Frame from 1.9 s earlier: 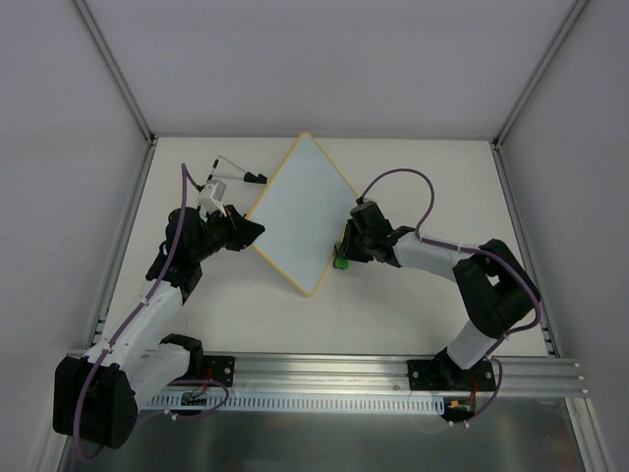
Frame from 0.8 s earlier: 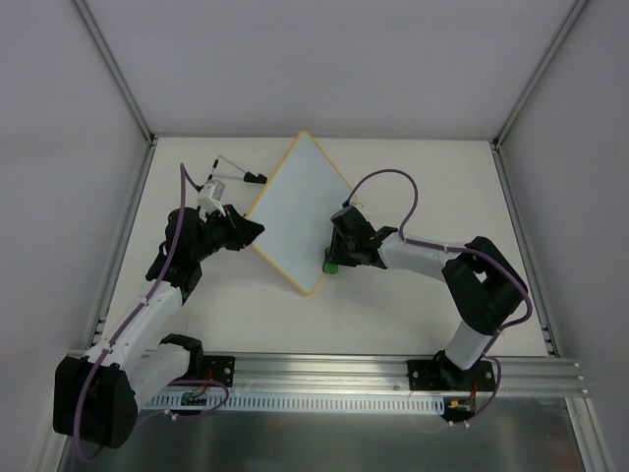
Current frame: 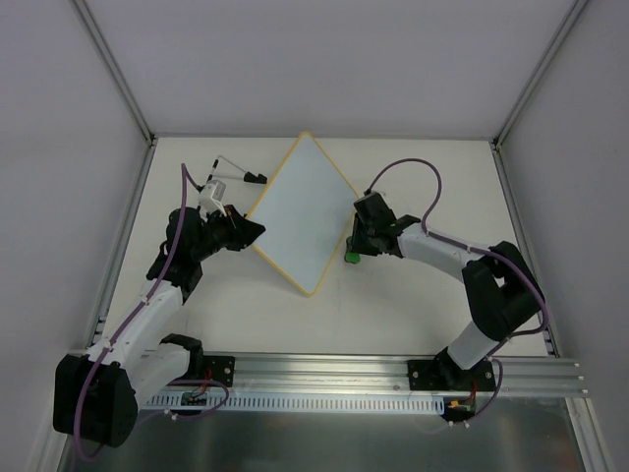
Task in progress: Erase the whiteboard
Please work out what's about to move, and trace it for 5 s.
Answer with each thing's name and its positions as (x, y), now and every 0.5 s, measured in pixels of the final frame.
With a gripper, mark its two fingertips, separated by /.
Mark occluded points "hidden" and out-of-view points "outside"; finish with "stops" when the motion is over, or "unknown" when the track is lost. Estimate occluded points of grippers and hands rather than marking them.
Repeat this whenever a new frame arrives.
yellow-framed whiteboard: (303, 213) (303, 213) (303, 213) (303, 212) (303, 212) (304, 211) (305, 209) (273, 192) (250, 169) (220, 136) (209, 139)
green bone-shaped eraser: (352, 250) (340, 260) (335, 262) (342, 257) (360, 251) (379, 245) (399, 238) stops
robot's left gripper: (262, 226)/(263, 226) (262, 226)/(264, 226) (263, 226)/(264, 226) (263, 225)/(264, 226) (263, 226)/(264, 226) (264, 223)/(265, 223) (264, 216)/(265, 216) (234, 178)/(235, 178) (206, 159)/(207, 158) (171, 128)/(172, 128) (157, 130)/(158, 130)
robot's right gripper: (351, 248)/(357, 249) (335, 260)/(341, 260) (332, 261)/(338, 261) (339, 255)/(345, 255) (336, 259)/(342, 259) (392, 233)/(400, 236) (394, 226)/(424, 234) (404, 215)/(436, 220) (402, 225)/(434, 230) (399, 233)/(430, 237) (400, 235)/(430, 239)

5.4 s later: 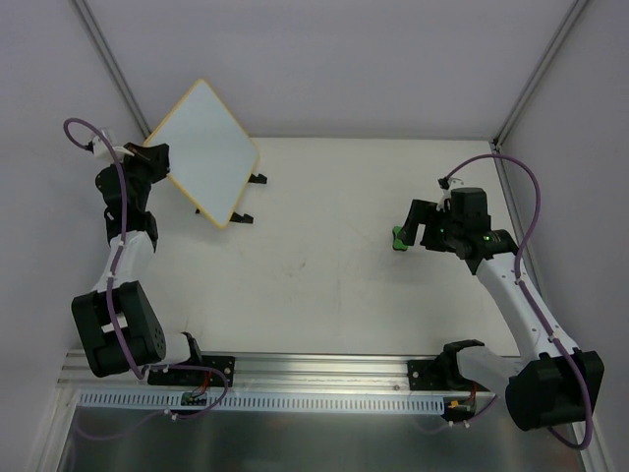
yellow-framed whiteboard: (205, 152) (209, 161) (210, 165) (211, 164) (208, 170) stops
robot's left gripper: (162, 143)/(163, 143) (167, 153)/(168, 153) (171, 166)/(172, 165) (173, 167)/(174, 166) (175, 178)/(177, 177) (168, 205)/(186, 198) (165, 209)/(189, 200) (162, 206)/(188, 197) (158, 205)/(189, 196) (144, 201)/(177, 190) (117, 146)/(163, 140)
robot's right gripper: (400, 235)/(430, 239) (399, 235)/(429, 240) (398, 238)/(427, 242) (397, 242)/(426, 247) (398, 244)/(426, 250) (398, 245)/(426, 251) (398, 247)/(427, 252) (398, 247)/(427, 252) (398, 247)/(427, 252) (404, 239)/(436, 245) (472, 170)/(520, 177)

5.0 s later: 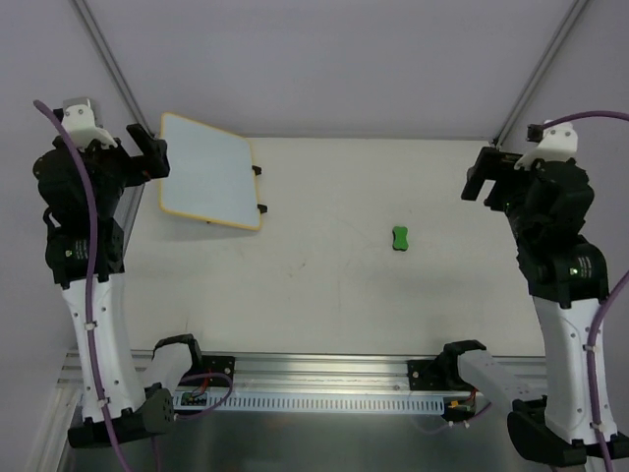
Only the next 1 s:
robot's left gripper: (117, 146)/(162, 140) (68, 132)/(134, 135) (49, 139)/(120, 140)
robot's right gripper: (473, 170)/(521, 176) (536, 170)/(601, 178) (537, 169)/(604, 175)

